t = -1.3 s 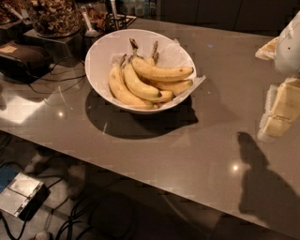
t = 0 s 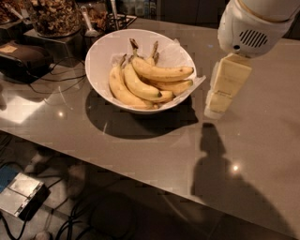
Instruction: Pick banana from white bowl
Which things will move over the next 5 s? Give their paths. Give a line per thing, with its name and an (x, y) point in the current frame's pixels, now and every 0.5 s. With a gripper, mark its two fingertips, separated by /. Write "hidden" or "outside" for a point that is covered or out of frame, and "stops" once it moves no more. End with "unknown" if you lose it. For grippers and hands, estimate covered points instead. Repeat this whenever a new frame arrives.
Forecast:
robot gripper: (212, 116)/(223, 45) (189, 108)/(202, 40) (166, 100)/(181, 36) (149, 88)/(169, 32) (138, 78)/(163, 33) (134, 69)/(159, 39) (140, 69)/(160, 48) (144, 73)/(163, 55) (147, 78)/(163, 63) (149, 82)/(161, 69) (150, 81)/(161, 69)

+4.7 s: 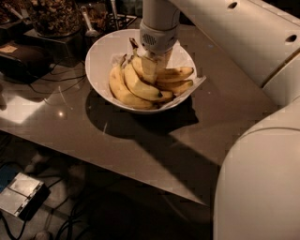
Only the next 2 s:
yellow banana: (159, 72) (160, 70) (166, 66) (181, 66) (201, 67)
robot gripper: (150, 83)/(161, 70) (150, 80)/(161, 68) (159, 76)/(168, 64) (176, 78)/(183, 63) (196, 80)/(201, 61)

